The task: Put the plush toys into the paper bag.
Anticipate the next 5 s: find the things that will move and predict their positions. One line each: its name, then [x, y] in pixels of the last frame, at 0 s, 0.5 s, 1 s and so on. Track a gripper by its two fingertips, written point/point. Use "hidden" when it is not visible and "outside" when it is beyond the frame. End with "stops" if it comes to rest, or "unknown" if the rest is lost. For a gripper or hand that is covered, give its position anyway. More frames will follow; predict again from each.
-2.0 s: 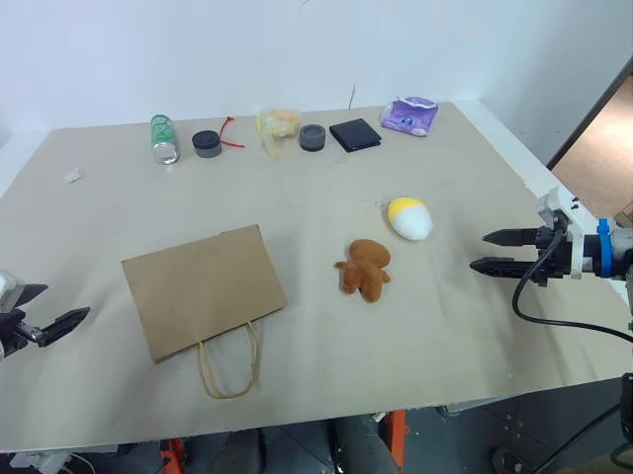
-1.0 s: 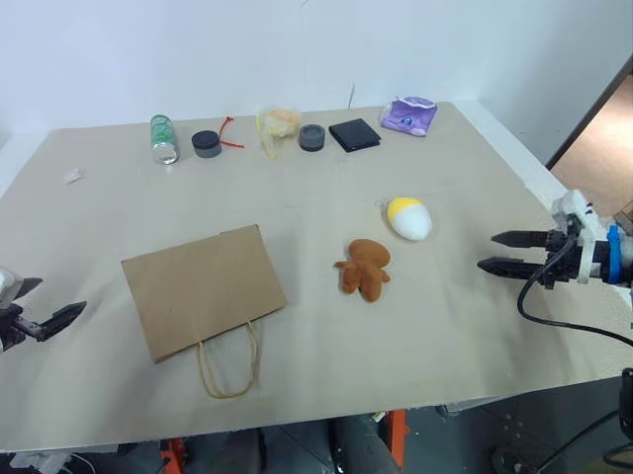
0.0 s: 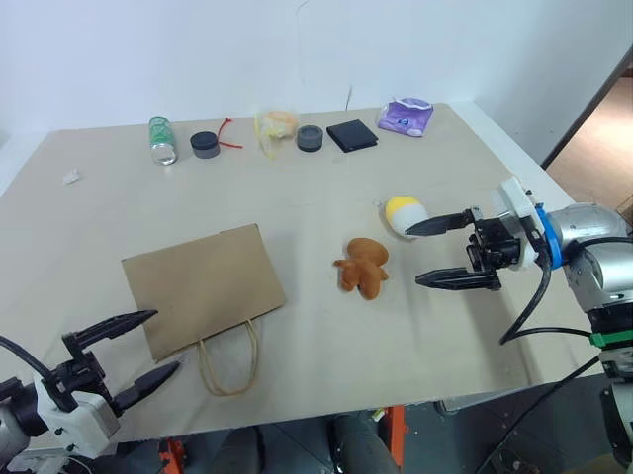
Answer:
brown paper bag: [202, 293] [202, 293] [202, 293] [202, 293] [202, 293] [198, 274] [196, 267] [196, 265] [195, 265] [193, 263] [186, 254]
brown gingerbread man plush: [361, 268] [361, 268] [361, 268] [361, 268] [361, 268] [361, 268] [359, 268] [355, 268] [355, 268] [348, 267] [348, 267]
white and yellow egg plush: [408, 218] [404, 217] [401, 216] [401, 216] [401, 216] [401, 216] [401, 216] [401, 216] [401, 216] [393, 217] [389, 216]
left gripper: [157, 312]/[180, 362] [180, 318]/[196, 370] [190, 316]/[202, 369] [198, 326]/[206, 379] [215, 344]/[217, 364] [217, 306]/[218, 313] [218, 280]/[219, 286] [219, 266]/[220, 272] [222, 269]/[223, 275] [215, 244]/[217, 250] [170, 200]/[175, 205]
right gripper: [405, 232]/[415, 279] [406, 235]/[417, 285] [408, 240]/[419, 291] [409, 240]/[420, 291] [412, 241]/[423, 292] [401, 254]/[411, 299] [340, 279]/[344, 297] [259, 287]/[259, 293] [224, 275]/[224, 281] [222, 276]/[224, 282] [225, 280]/[227, 286]

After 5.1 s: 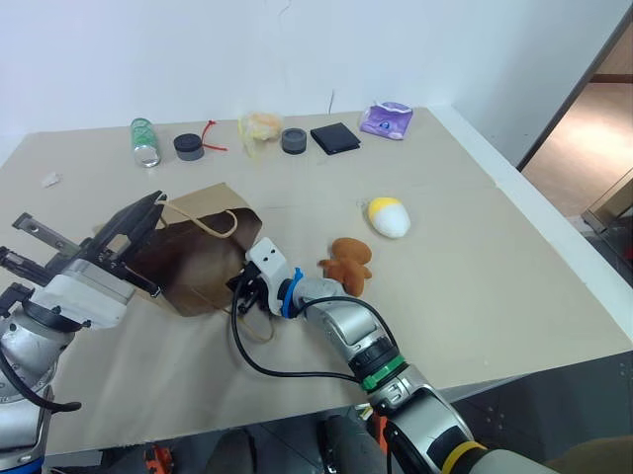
brown paper bag: [185, 252] [184, 245] [187, 250] [189, 253] [189, 254] [186, 252] [184, 252] [186, 253] [187, 247] [185, 237] [183, 243]
brown gingerbread man plush: [348, 267] [348, 267] [348, 267] [348, 267] [341, 255] [305, 244] [248, 256] [229, 255] [235, 250] [224, 237] [223, 235]
left gripper: [161, 192]/[166, 197] [136, 163]/[142, 168] [167, 192]/[172, 198] [191, 214]/[195, 220] [195, 221]/[199, 227] [186, 217]/[190, 222] [191, 220]/[195, 225] [204, 226]/[208, 231] [206, 226]/[209, 231] [210, 227]/[213, 233] [215, 228]/[218, 234]
right gripper: [226, 280]/[228, 286] [225, 280]/[226, 286] [266, 271]/[265, 277] [317, 259]/[314, 265] [331, 246]/[327, 252] [299, 234]/[297, 240] [241, 245]/[239, 251] [220, 244]/[218, 250] [228, 240]/[226, 247] [218, 222]/[216, 230] [218, 216]/[216, 226]

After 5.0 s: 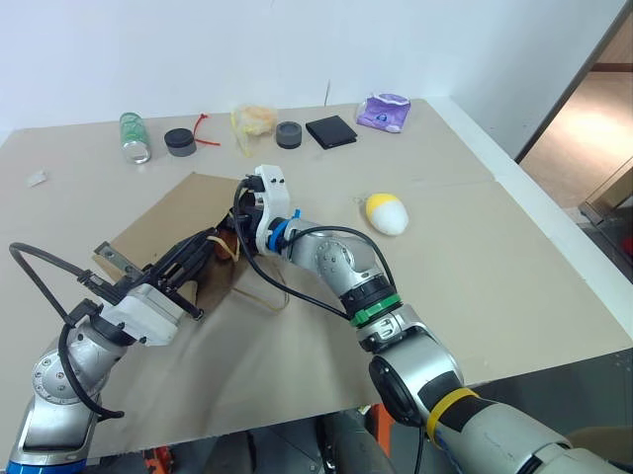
brown paper bag: [183, 243] [181, 240] [199, 245] stops
brown gingerbread man plush: [223, 235] [204, 248] [208, 258] [204, 259] stops
white and yellow egg plush: [389, 215] [389, 215] [394, 215] [389, 215] [385, 213] [341, 216] [261, 267] [240, 262] stops
left gripper: [215, 228]/[218, 234] [212, 219]/[216, 225] [211, 213]/[215, 219] [211, 215]/[215, 220] [211, 216]/[215, 221] [213, 213]/[217, 218] stops
right gripper: [218, 216]/[216, 226] [191, 246]/[180, 272] [274, 226]/[252, 254] [379, 189]/[353, 206] [382, 192]/[367, 210] [335, 198]/[329, 204] [252, 248]/[246, 254] [232, 244]/[226, 251] [219, 232]/[209, 245] [310, 269]/[297, 296] [287, 283]/[282, 324]

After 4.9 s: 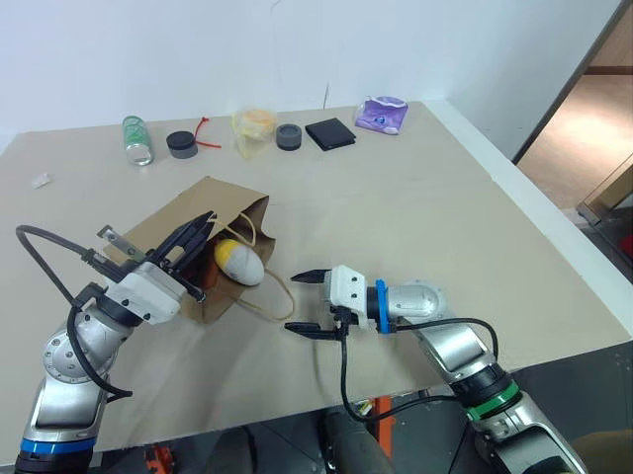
brown paper bag: [197, 249] [198, 248] [208, 237] [215, 235] [208, 238] [206, 239] [206, 239] [204, 239] [200, 239] [197, 239] [195, 238]
brown gingerbread man plush: [202, 263] [203, 263] [219, 246] [231, 241] [224, 247] [222, 249] [222, 249] [222, 249] hidden hidden hidden
white and yellow egg plush: [239, 263] [239, 263] [247, 234] [246, 200] [237, 198] [232, 199] [232, 199] [229, 199] [220, 198] [211, 197] [207, 196]
left gripper: [213, 210]/[217, 216] [213, 210]/[217, 216] [195, 190]/[200, 195] [155, 167]/[162, 171] [132, 168]/[139, 171] [116, 173]/[168, 192] [86, 194]/[152, 205] [129, 241]/[184, 261] [126, 248]/[183, 267] [124, 256]/[182, 273] [116, 254]/[177, 269]
right gripper: [290, 278]/[284, 325] [278, 303]/[277, 322] [299, 260]/[298, 265] [293, 195]/[289, 201] [292, 180]/[279, 223] [300, 161]/[278, 221] [316, 176]/[299, 214] [277, 239]/[275, 247] [245, 241]/[243, 248] [213, 244]/[212, 249] [200, 245]/[198, 250]

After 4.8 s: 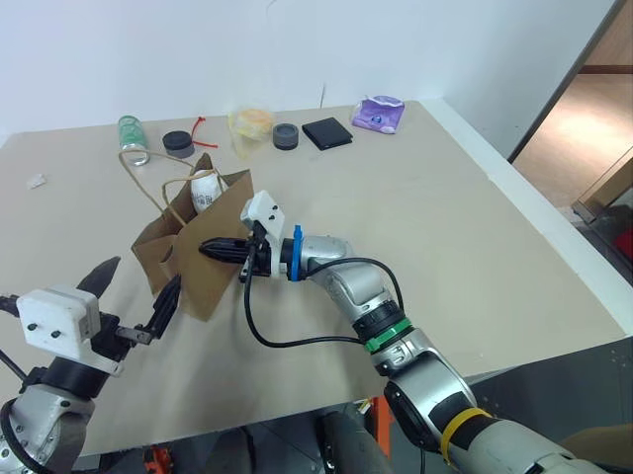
brown paper bag: [196, 239] [193, 238] [192, 237] [194, 236] [202, 236] [225, 248] [227, 268] [214, 267] [204, 245] [213, 239] [229, 242]
white and yellow egg plush: [208, 197] [207, 196] [207, 196] [208, 194] [217, 194] [251, 204] [255, 226] [243, 231] [231, 212] [238, 203] [264, 203]
left gripper: [120, 257]/[180, 275] [111, 251]/[173, 262] [114, 249]/[174, 257] [137, 253]/[175, 259] [156, 255]/[167, 255] [169, 253]/[177, 257] [166, 284]/[173, 289] [145, 280]/[153, 284] [136, 248]/[144, 252] [150, 245]/[157, 249] [175, 236]/[182, 241]
right gripper: [200, 245]/[198, 250] [200, 246]/[198, 250] [200, 246]/[199, 251] [202, 246]/[200, 251] [215, 244]/[213, 249] [271, 237]/[270, 243] [296, 235]/[295, 241] [296, 238]/[295, 244] [296, 242]/[295, 248] [296, 243]/[296, 249] [315, 231]/[314, 236]

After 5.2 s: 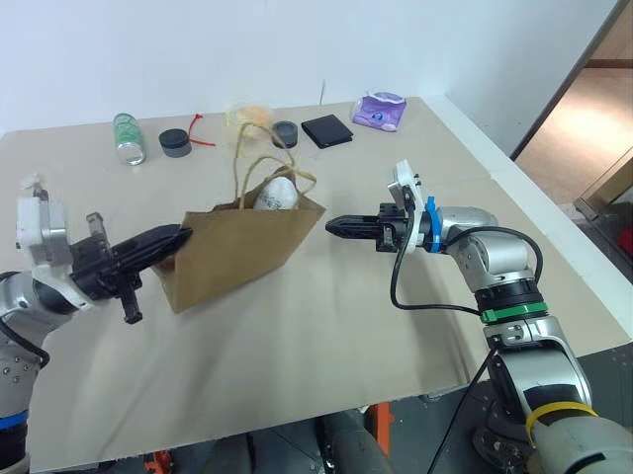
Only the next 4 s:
brown paper bag: [235, 242] [218, 276] [224, 273] [223, 274] [224, 275] [241, 304] [249, 318] stops
brown gingerbread man plush: hidden [240, 280] hidden hidden hidden hidden hidden [238, 327] [238, 327]
white and yellow egg plush: [276, 203] [267, 239] [253, 235] [250, 238] [250, 241] [273, 274] [286, 289] stops
left gripper: [186, 226]/[193, 231] [185, 275]/[193, 279] [161, 286]/[170, 293] [166, 279]/[180, 291] [181, 277]/[189, 282] [195, 296]/[202, 303] [190, 293]/[212, 327] [180, 253]/[188, 295] [86, 247]/[122, 265]
right gripper: [326, 223]/[325, 228] [334, 226]/[333, 231] [331, 227]/[330, 232] [329, 226]/[328, 231] [328, 225]/[327, 230] [334, 223]/[333, 227] [337, 221]/[336, 226] [346, 222]/[345, 227] [401, 203]/[390, 229]

